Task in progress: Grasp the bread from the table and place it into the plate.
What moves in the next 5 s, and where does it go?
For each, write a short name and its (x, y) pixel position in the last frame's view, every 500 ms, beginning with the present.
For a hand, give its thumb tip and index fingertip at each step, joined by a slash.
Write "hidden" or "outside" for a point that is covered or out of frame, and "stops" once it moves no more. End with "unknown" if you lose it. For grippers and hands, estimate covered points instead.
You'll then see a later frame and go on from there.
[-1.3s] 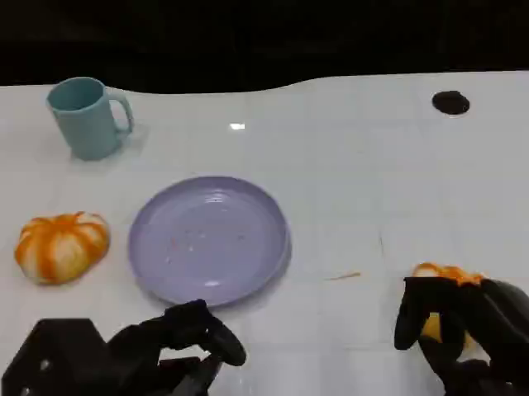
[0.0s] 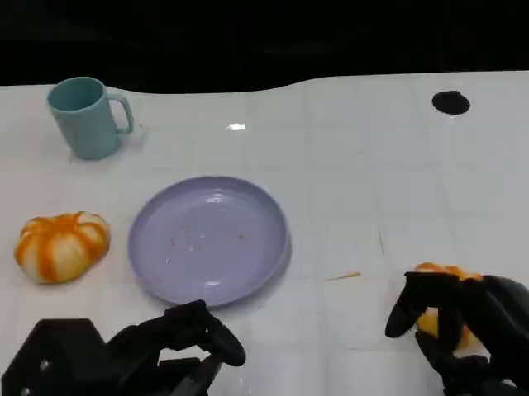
orange striped bread bun: (450, 305) (450, 305) (450, 305) (450, 305) (447, 302) (438, 289) (424, 273) (386, 255) (330, 237) (276, 225) (244, 233)
left robot hand: (217, 357)/(241, 362) (216, 358)/(239, 363) (217, 358)/(241, 363) (222, 357)/(246, 362) (226, 354)/(251, 360) (227, 354)/(252, 360) (226, 354)/(251, 360) (227, 355)/(251, 360) (227, 356)/(252, 362) (229, 358)/(254, 364) (238, 365)/(263, 370)
right robot hand: (417, 332)/(389, 335) (421, 340)/(388, 288) (431, 353)/(399, 260) (438, 356)/(413, 264) (435, 345)/(415, 268) (420, 322)/(408, 260) (401, 303)/(394, 251) (360, 290)/(357, 240) (306, 275)/(301, 222) (256, 262)/(245, 210) (225, 264)/(212, 213)

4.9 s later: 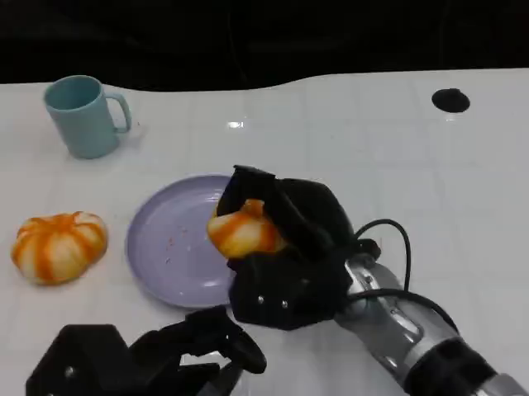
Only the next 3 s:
orange striped bread bun: (250, 229) (225, 250) (215, 264) stops
left robot hand: (236, 364)/(262, 369) (240, 366)/(265, 371) (239, 364)/(265, 369) (237, 361)/(262, 366) (233, 359)/(259, 364) (229, 358)/(254, 363) (225, 356)/(249, 361)
right robot hand: (228, 263)/(218, 214) (219, 269)/(198, 202) (230, 276)/(204, 191) (262, 285)/(237, 208) (311, 299)/(284, 248) (378, 319)/(354, 305) (417, 331)/(393, 336)

